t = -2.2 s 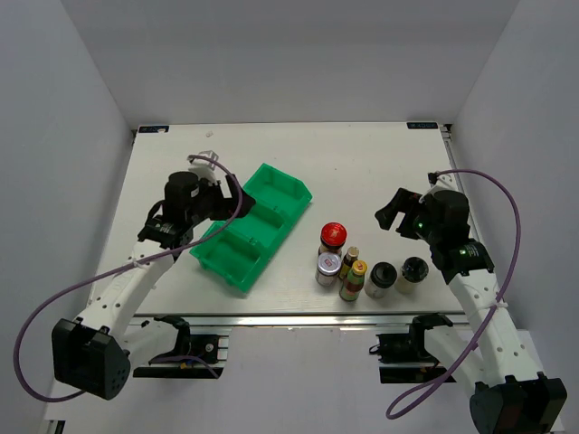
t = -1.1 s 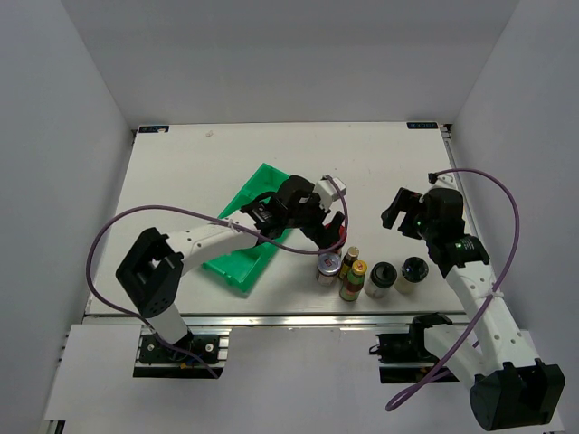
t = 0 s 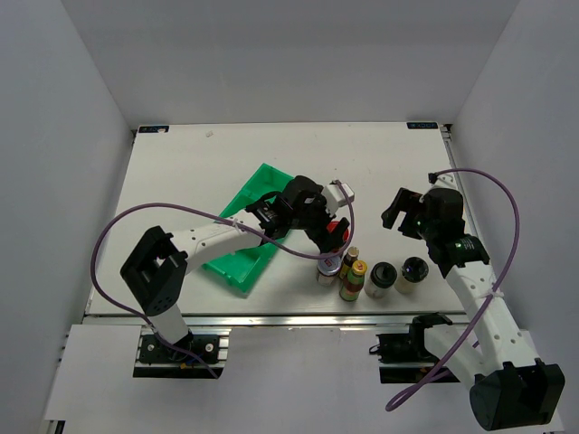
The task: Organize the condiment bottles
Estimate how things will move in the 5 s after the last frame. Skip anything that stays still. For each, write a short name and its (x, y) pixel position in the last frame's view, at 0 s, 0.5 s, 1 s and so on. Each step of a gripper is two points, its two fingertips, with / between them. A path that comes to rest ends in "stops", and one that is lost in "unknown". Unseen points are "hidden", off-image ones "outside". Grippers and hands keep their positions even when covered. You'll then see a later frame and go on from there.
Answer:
red-lid jar: (332, 241) (333, 239) (333, 235) (324, 221) (293, 192) (270, 176) stops
white-lid jar: (327, 269) (327, 269) (327, 269) (327, 269) (327, 269) (327, 269) (327, 269) (327, 269) (327, 269) (327, 269) (321, 260)
robot's left gripper: (328, 220)/(343, 244) (327, 223)/(343, 245) (331, 221)/(345, 241) (322, 212)/(338, 230) (276, 167)/(296, 176) (260, 163)/(282, 169) (255, 166)/(281, 171) (249, 153)/(277, 157) (219, 180)/(250, 177) (209, 192)/(240, 188) (200, 193)/(232, 187)
robot's right gripper: (384, 214)/(411, 222) (383, 214)/(411, 222) (384, 213)/(411, 220) (384, 212)/(411, 219) (382, 213)/(409, 220) (379, 214)/(406, 219) (357, 215)/(382, 209) (316, 241)/(335, 220) (315, 270)/(329, 246) (319, 273)/(332, 251) (321, 276)/(332, 257)

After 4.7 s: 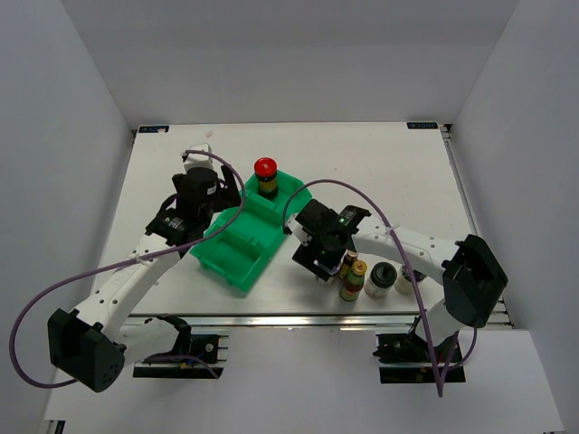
white-lid jar: (327, 269) (314, 251) (297, 197) (291, 189) (289, 193) stops
robot's left gripper: (203, 194)/(234, 188) (199, 192)/(230, 186) (199, 193)/(230, 187) (200, 194)/(231, 188) (201, 194)/(232, 188) (208, 194)/(239, 191) (277, 209)/(299, 224) (320, 229)/(328, 255) (339, 234)/(343, 261) (353, 237)/(354, 266) (358, 244)/(357, 266)
robot's right gripper: (320, 276)/(333, 254) (319, 273)/(330, 254) (291, 205)/(308, 191) (284, 191)/(301, 180) (281, 196)/(298, 186) (273, 180)/(297, 167) (350, 171)/(378, 173) (381, 183)/(410, 189) (384, 190)/(414, 197) (387, 196)/(417, 203) (391, 197)/(421, 204)

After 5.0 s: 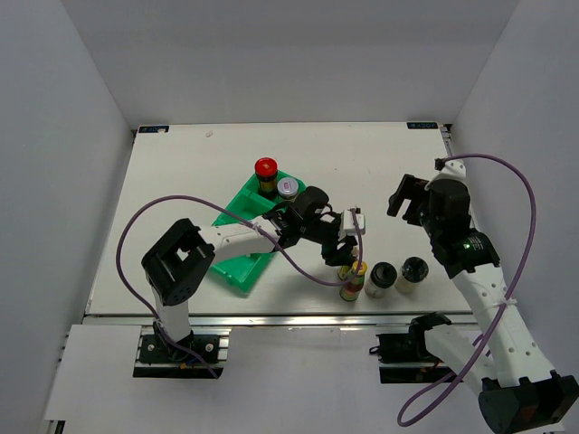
green three-compartment bin: (252, 228) (252, 228) (252, 228) (235, 219) (224, 213) stops
white-lid jar: (288, 194) (288, 194) hidden (277, 190) (271, 191) stops
small yellow-label bottle: (348, 264) (346, 261) (315, 220) (272, 193) (263, 195) (228, 178) (225, 183) (225, 185) stops
robot's left gripper: (358, 246)/(358, 265) (356, 250)/(356, 261) (316, 204)/(323, 212) (260, 182)/(270, 185) (254, 179)/(264, 182) (218, 163)/(230, 163) (213, 171)/(224, 170) (213, 173)/(223, 173) (204, 175)/(231, 172) (207, 160)/(236, 157) (218, 194)/(244, 189)
robot's right gripper: (392, 198)/(422, 205) (396, 198)/(426, 205) (394, 197)/(424, 203) (388, 198)/(419, 203) (388, 198)/(418, 203) (386, 199)/(416, 203) (377, 203)/(406, 204) (357, 218)/(385, 212) (341, 240)/(367, 227) (330, 266)/(353, 248) (333, 275)/(357, 258)

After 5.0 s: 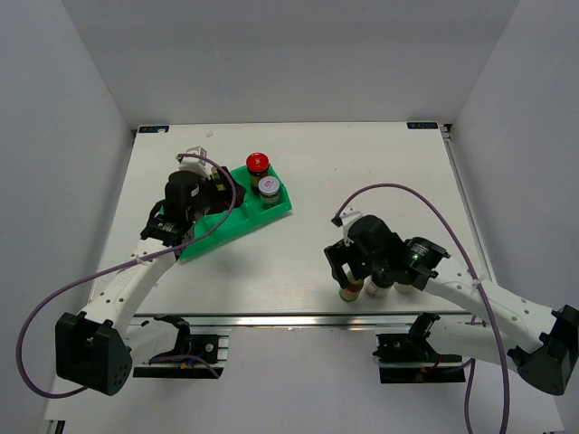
yellow-cap sauce bottle: (354, 281) (354, 281) (354, 281) (324, 258) (262, 210) (233, 193) (230, 195) stops
robot's left gripper: (218, 194)/(244, 189) (214, 194)/(241, 188) (212, 194)/(239, 187) (211, 197)/(237, 190) (189, 205)/(214, 189) (177, 210)/(201, 190) (176, 212)/(200, 193) (180, 212)/(205, 194) (268, 218)/(293, 228) (354, 265)/(362, 294) (377, 259)/(385, 288)
robot's right gripper: (333, 275)/(357, 258) (335, 283)/(360, 268) (346, 279)/(360, 272) (327, 261)/(340, 253) (255, 201)/(267, 192) (223, 184)/(234, 176) (220, 190)/(231, 182) (208, 176)/(231, 159) (319, 165)/(349, 162) (381, 194)/(413, 202) (383, 205)/(415, 213)

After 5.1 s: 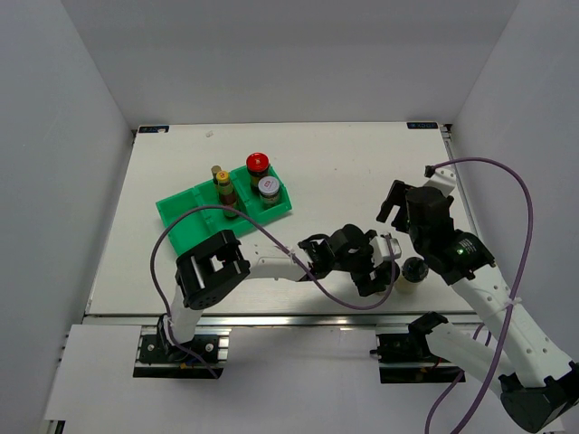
black-lid white shaker: (380, 279) (379, 278) hidden hidden hidden hidden hidden hidden hidden (185, 210) (185, 210)
robot's left gripper: (378, 261)/(386, 289) (388, 258)/(395, 283) (361, 249)/(373, 271) (246, 195)/(271, 194) (170, 204)/(191, 190) (160, 202)/(179, 188) (165, 205)/(183, 191) (164, 210)/(186, 193) (157, 188)/(181, 168) (161, 193)/(188, 175) (164, 196)/(190, 178)
robot's right gripper: (384, 204)/(416, 213) (384, 204)/(415, 213) (381, 206)/(412, 214) (365, 203)/(394, 209) (364, 200)/(393, 206) (370, 205)/(399, 211) (379, 221)/(409, 228) (388, 230)/(419, 239) (398, 242)/(431, 252) (397, 271)/(429, 280) (398, 267)/(429, 279)

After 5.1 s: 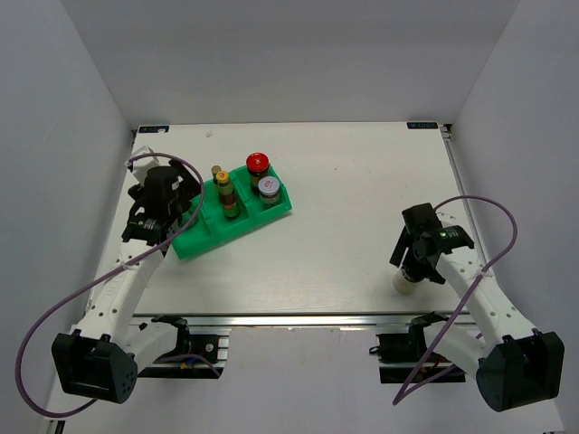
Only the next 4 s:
black-lid beige shaker: (411, 275) (406, 275) (346, 240) (265, 224) (206, 219) (192, 221) stops
robot's left gripper: (163, 197)/(190, 179) (160, 196)/(187, 178) (162, 208)/(186, 186) (141, 228)/(158, 199) (121, 223)/(136, 190) (117, 224)/(132, 190) (117, 226)/(132, 193) (117, 225)/(132, 191) (121, 221)/(137, 189)
robot's right gripper: (400, 266)/(430, 278) (398, 266)/(421, 275) (348, 234)/(370, 234) (243, 212)/(262, 201) (200, 219)/(217, 206) (184, 222)/(200, 209) (182, 226)/(198, 212) (175, 226)/(196, 209) (182, 215)/(205, 196)

